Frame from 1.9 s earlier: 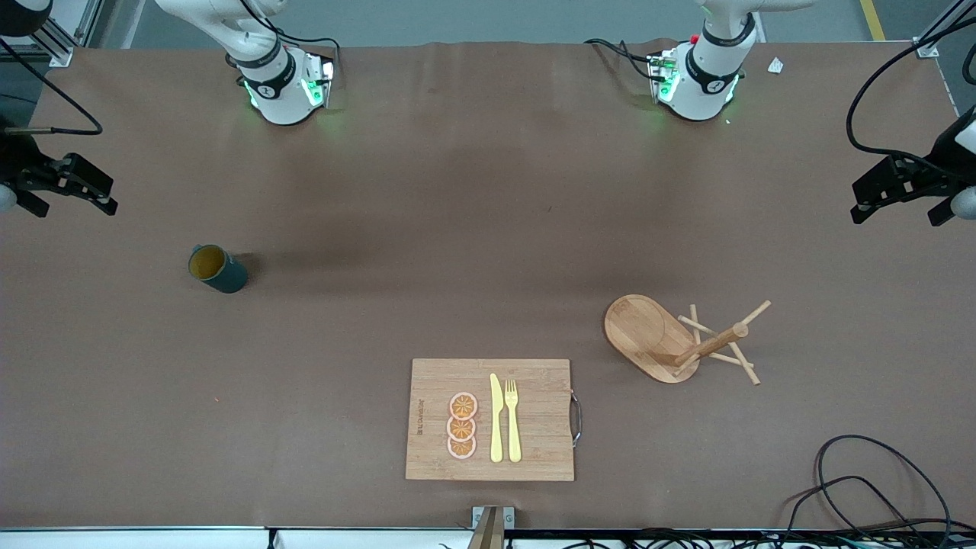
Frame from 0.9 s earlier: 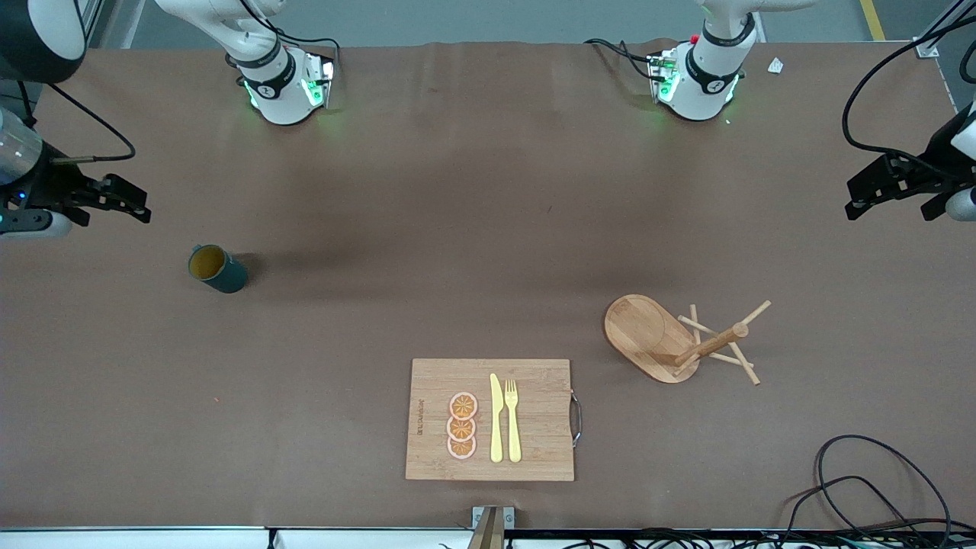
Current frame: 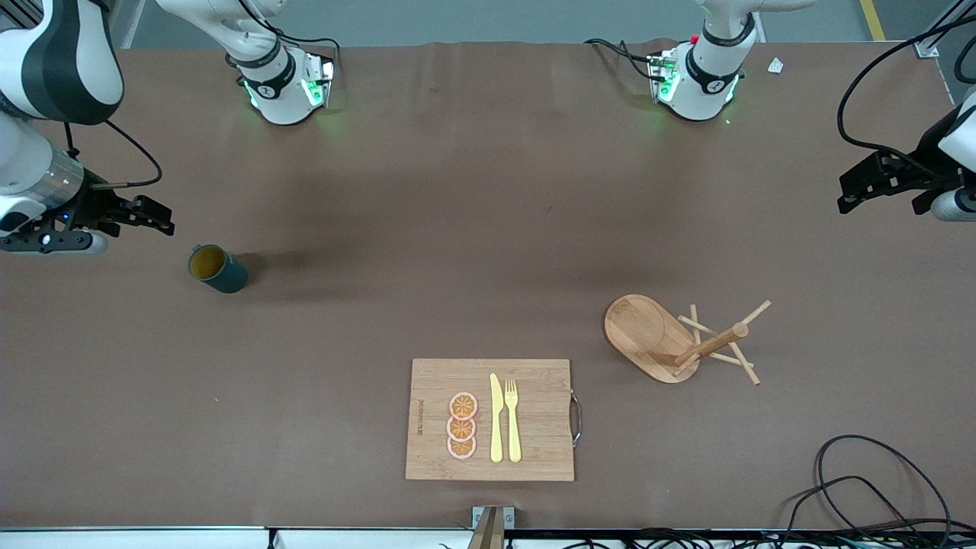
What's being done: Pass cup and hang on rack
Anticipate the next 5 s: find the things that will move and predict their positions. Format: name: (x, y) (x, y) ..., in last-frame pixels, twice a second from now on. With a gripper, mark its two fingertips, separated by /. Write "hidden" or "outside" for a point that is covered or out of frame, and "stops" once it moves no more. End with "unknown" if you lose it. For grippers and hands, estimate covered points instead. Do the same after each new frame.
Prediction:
robot's right gripper: (120, 231)/(170, 230) (137, 234)/(185, 233) (151, 241)/(197, 240) (162, 244)/(206, 244) (170, 250)/(213, 250) (183, 262)/(224, 262) (194, 261)/(234, 263) (208, 265)/(246, 268) (218, 268)/(242, 270) (228, 269)/(230, 269) (243, 263)/(244, 263)

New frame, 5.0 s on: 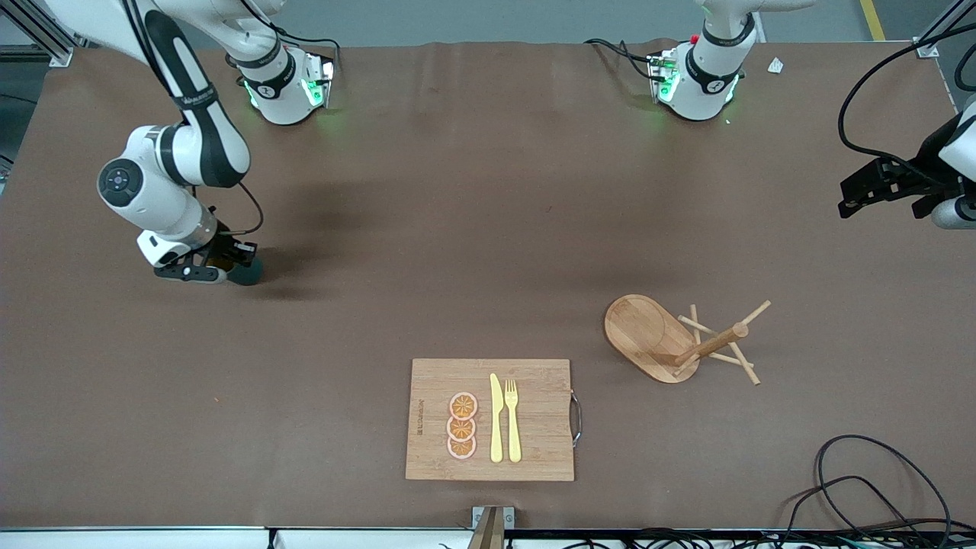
dark teal mug: (236, 262) (320, 244) (403, 226) (459, 224) (495, 235) (504, 230) stops
robot's left gripper: (844, 213)/(911, 213) (843, 214)/(911, 214) (842, 225)/(908, 224) (840, 235)/(903, 234) (820, 246)/(880, 246) (793, 245)/(854, 248) (803, 252)/(861, 251) (760, 252)/(815, 241) (682, 235)/(739, 222) (681, 235)/(737, 221) (676, 235)/(731, 218)
robot's right gripper: (245, 261)/(247, 262) (308, 234)/(310, 234) (412, 210)/(414, 210) (489, 218)/(491, 217) (510, 235)/(511, 235) (516, 231)/(517, 232) (520, 234)/(524, 235) (509, 227)/(540, 239) (510, 222)/(547, 236) (486, 216)/(526, 232) (407, 231)/(452, 243)

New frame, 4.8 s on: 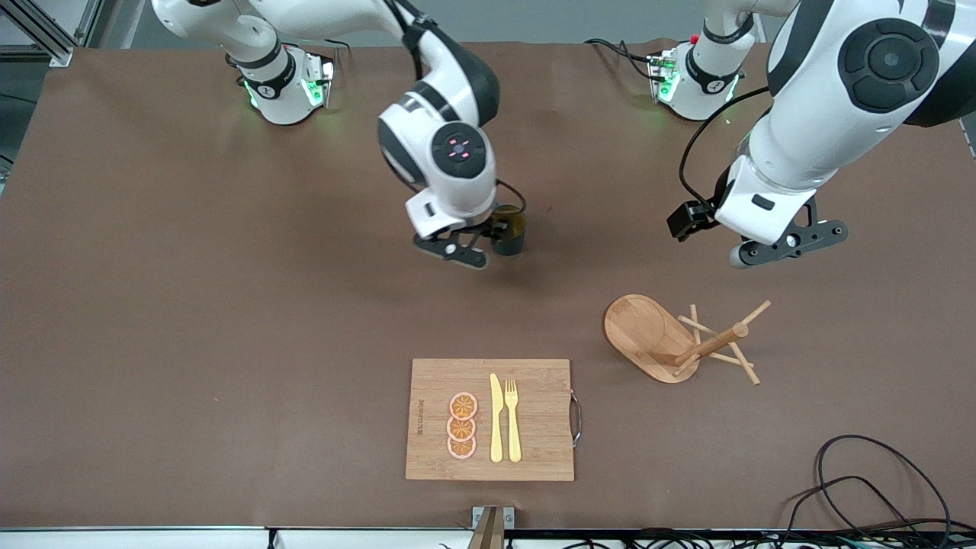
dark teal mug: (506, 230) (506, 230) (506, 230) (506, 230) (506, 230) (506, 230) (506, 232) (504, 237) (502, 241) (524, 254) (545, 267)
robot's left gripper: (681, 235)/(737, 221) (646, 226)/(700, 206) (543, 195)/(592, 171) (478, 203)/(515, 177) (470, 211)/(502, 188) (479, 229)/(509, 207) (486, 232)/(507, 216) (494, 229)/(501, 224) (480, 230)/(487, 225) (476, 219)/(483, 212) (495, 233)/(502, 224)
robot's right gripper: (450, 224)/(493, 238) (368, 230)/(414, 238) (284, 234)/(332, 239) (207, 246)/(256, 249) (133, 258)/(185, 259) (74, 263)/(130, 262) (50, 259)/(109, 257) (30, 226)/(94, 225) (30, 210)/(96, 207) (37, 206)/(103, 199) (35, 203)/(103, 196)

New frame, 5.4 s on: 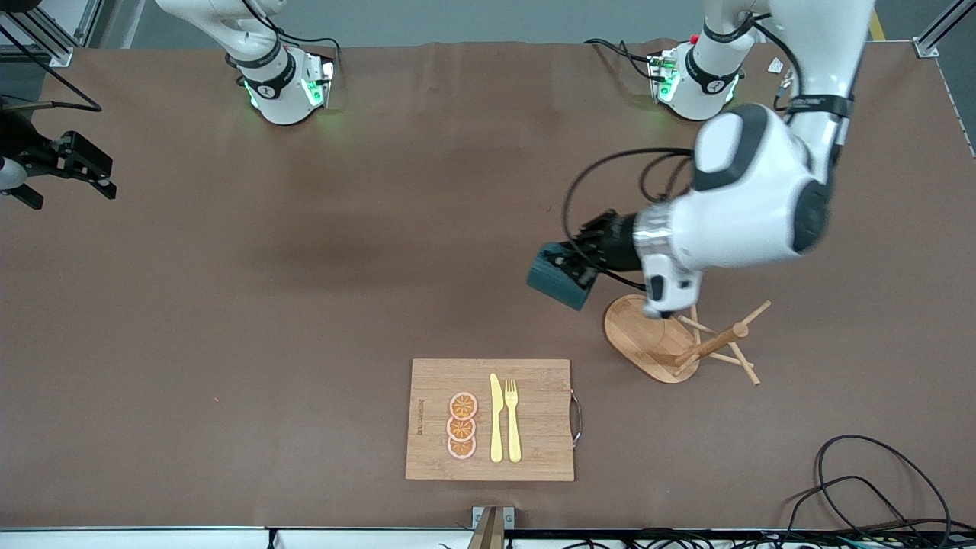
dark teal mug: (561, 276) (623, 287) (659, 295) (682, 307) (687, 317) (677, 328) stops
robot's left gripper: (550, 259)/(556, 250) (624, 271)/(629, 262) (667, 278)/(671, 270) (690, 291)/(693, 283) (703, 301)/(705, 293) (702, 308)/(704, 295) (721, 321)/(725, 286) (745, 278)/(773, 254) (764, 248)/(819, 247) (805, 217)/(871, 218) (826, 201)/(895, 204)

